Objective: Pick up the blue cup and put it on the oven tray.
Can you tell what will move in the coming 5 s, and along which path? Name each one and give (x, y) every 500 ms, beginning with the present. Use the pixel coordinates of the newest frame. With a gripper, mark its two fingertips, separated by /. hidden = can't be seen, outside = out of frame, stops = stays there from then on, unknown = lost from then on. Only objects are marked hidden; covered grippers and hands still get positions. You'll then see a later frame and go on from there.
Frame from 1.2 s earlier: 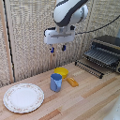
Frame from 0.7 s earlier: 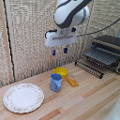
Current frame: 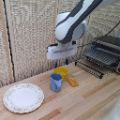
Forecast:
blue cup: (56, 82) (56, 82) (56, 82) (56, 83) (53, 83) (53, 75) (55, 62) (56, 48) (65, 40) (76, 35) (85, 37)
gripper: (67, 64)/(57, 66) (67, 71)/(57, 74) (67, 78)/(57, 81) (66, 80)/(58, 83) (59, 81)/(56, 82) (57, 78)/(56, 78) (58, 63)/(57, 63) (61, 49)/(60, 49) (72, 39)/(71, 39) (84, 37)/(83, 37) (93, 39)/(93, 39)

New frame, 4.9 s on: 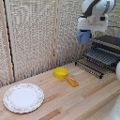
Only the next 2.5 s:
blue cup: (84, 36) (91, 41) (96, 46) (100, 52) stops
gripper: (91, 38)/(91, 38) (98, 42)/(98, 42) (104, 47)/(104, 47) (109, 52)/(109, 52) (110, 52)/(108, 52) (111, 48)/(104, 48)

